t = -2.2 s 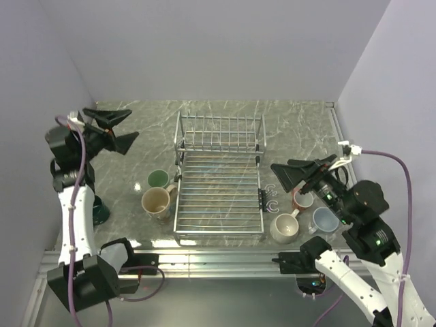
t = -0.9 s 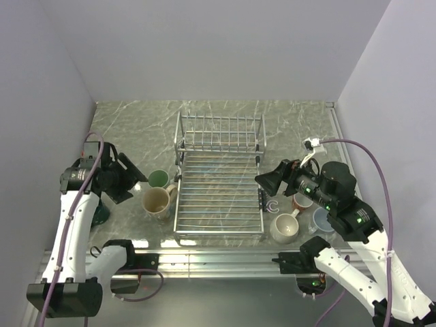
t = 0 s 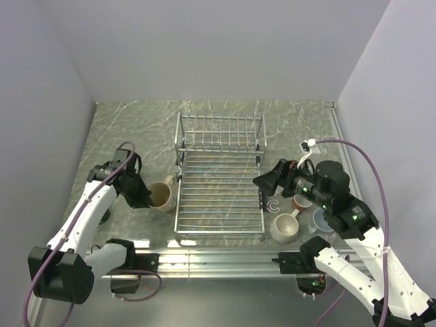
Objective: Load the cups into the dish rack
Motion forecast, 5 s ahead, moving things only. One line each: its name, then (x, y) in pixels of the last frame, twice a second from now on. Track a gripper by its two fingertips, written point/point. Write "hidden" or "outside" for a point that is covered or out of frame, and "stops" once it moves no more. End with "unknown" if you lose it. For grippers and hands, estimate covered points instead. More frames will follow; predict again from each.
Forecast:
beige patterned mug: (162, 195) (161, 184) (181, 156) (192, 142) (188, 145) (183, 150) (199, 154) (231, 167) (247, 191) (249, 202) (250, 210)
light green cup: hidden (106, 149) hidden (120, 150) (120, 150) (120, 150) (120, 150) hidden hidden hidden hidden
robot's left gripper: (151, 205)/(152, 205) (151, 195)/(151, 194) (179, 153)/(179, 153) (180, 155)/(180, 154) (178, 154)/(178, 154) (179, 168)/(181, 162) (173, 182)/(178, 176) (161, 189)/(168, 183) (160, 189)/(168, 183) (158, 189)/(165, 184) (156, 190)/(164, 185)
robot's right gripper: (254, 179)/(271, 178) (252, 179)/(269, 180) (234, 156)/(240, 158) (212, 144)/(213, 148) (200, 138)/(200, 141) (196, 144)/(200, 148) (204, 150)/(213, 153) (241, 163)/(255, 163) (251, 187)/(270, 186) (243, 207)/(264, 199) (247, 210)/(268, 203)

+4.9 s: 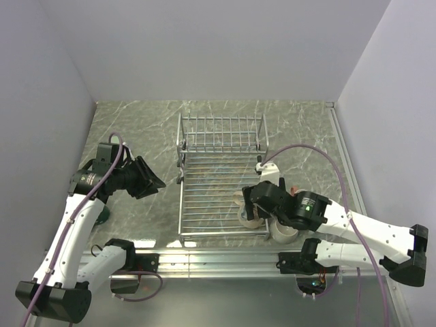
light green cup: hidden (120, 150) (120, 150) (120, 150) hidden hidden (120, 150) (120, 150) (125, 148) (141, 148) (167, 161)
robot's left gripper: (157, 190)/(164, 185) (152, 193)/(159, 187) (141, 196)/(150, 190) (139, 193)/(149, 187) (132, 189)/(143, 183) (111, 169)/(129, 157) (102, 151)/(121, 138) (109, 145)/(127, 134) (115, 147)/(126, 140) (131, 148)/(142, 137) (151, 165)/(162, 158)
robot's right gripper: (248, 207)/(270, 200) (241, 219)/(262, 207) (246, 219)/(269, 210) (250, 222)/(275, 212) (247, 219)/(273, 208) (246, 205)/(273, 195) (263, 202)/(289, 195) (259, 202)/(285, 196) (257, 201)/(283, 195) (250, 200)/(277, 191) (228, 180)/(255, 170)

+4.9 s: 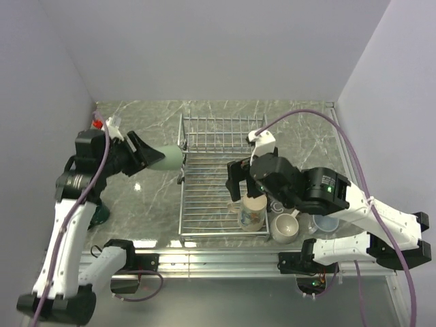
light green cup: (165, 158) (177, 181) (212, 203) (228, 218) stops
dark teal mug: (95, 211) (95, 211) (95, 211) (91, 211) (91, 211) (91, 211) (95, 211) (95, 211) (95, 211) (97, 210) (113, 195)
robot's left gripper: (151, 162)/(162, 155) (164, 181)/(177, 177) (199, 196)/(215, 201) (221, 215)/(236, 222) (222, 216)/(237, 223) (218, 215)/(244, 225) (136, 191)/(161, 181) (105, 198)/(125, 185) (94, 203)/(112, 188) (97, 206)/(110, 193) (115, 190)/(116, 189)
robot's right gripper: (228, 183)/(255, 173) (235, 182)/(260, 172) (256, 189)/(281, 181) (262, 194)/(287, 187) (261, 196)/(286, 189) (260, 198)/(285, 191) (249, 198)/(273, 191) (244, 200)/(268, 192) (248, 202)/(272, 193) stops

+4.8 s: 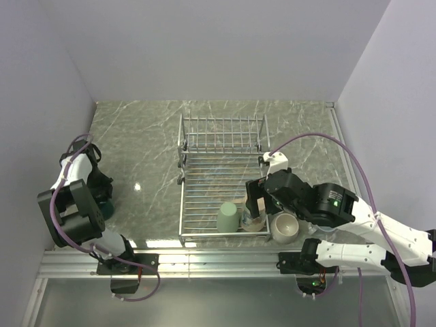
dark teal mug: (99, 208) (134, 176) (131, 161) (145, 146) (169, 140) (168, 145) (169, 144) (169, 145) (170, 147) (171, 150) (173, 154)
robot's left gripper: (108, 200)/(109, 199) (136, 164)/(137, 162) (142, 142)/(142, 140) (161, 138)/(161, 136) (167, 136)/(167, 136) (168, 137)/(167, 136) (168, 136)/(168, 135) (168, 136)/(168, 135) (169, 137)/(168, 136) (171, 141)/(170, 140) (173, 147)/(172, 145)
robot's right gripper: (248, 203)/(273, 194) (231, 189)/(255, 179) (200, 152)/(220, 146) (210, 152)/(229, 147) (196, 152)/(209, 145) (189, 139)/(189, 134) (186, 142)/(195, 138) (184, 143)/(190, 139) (180, 143)/(184, 140) (177, 144)/(181, 142) (179, 151)/(183, 149)

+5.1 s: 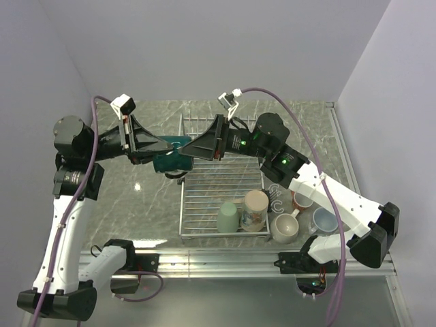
dark teal mug: (173, 155) (178, 161) (201, 164) (192, 186) (190, 204) (196, 213) (197, 217) (196, 220) stops
robot's left gripper: (173, 147)/(172, 145) (175, 154)/(174, 142) (159, 163)/(166, 152) (140, 173)/(149, 163) (134, 176)/(144, 167) (135, 177)/(145, 168) (137, 178)/(147, 170) (137, 178)/(148, 170) (137, 178)/(147, 170) (138, 178)/(148, 170) (138, 174)/(148, 166)
robot's right gripper: (179, 151)/(183, 150) (183, 156)/(189, 154) (205, 161)/(214, 156) (180, 176)/(197, 165) (183, 207)/(201, 192) (184, 215)/(202, 200) (187, 218)/(205, 202) (185, 227)/(202, 210) (185, 228)/(203, 210) (174, 211)/(195, 192) (246, 158)/(274, 157)

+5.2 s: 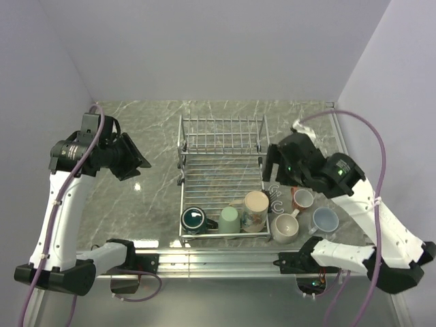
white speckled mug: (285, 228) (285, 228) (285, 228) (292, 216) (291, 184) (238, 141) (193, 137) (187, 143) (181, 148) (177, 152) (178, 153)
robot's left gripper: (140, 172)/(149, 165) (145, 174)/(155, 167) (146, 174)/(156, 168) (146, 174)/(156, 168) (150, 168)/(166, 157) (183, 139)/(191, 125) (174, 125)/(182, 121) (180, 130)/(184, 126) (171, 126)/(173, 125) stops
robot's right gripper: (264, 175)/(289, 178) (268, 213)/(283, 220) (273, 221)/(275, 222) (282, 222)/(282, 222) (291, 180)/(291, 180) (225, 127)/(225, 127) (191, 148)/(191, 148) (188, 169)/(188, 169) (189, 159)/(189, 159) (185, 153)/(184, 153) (185, 149)/(181, 150)

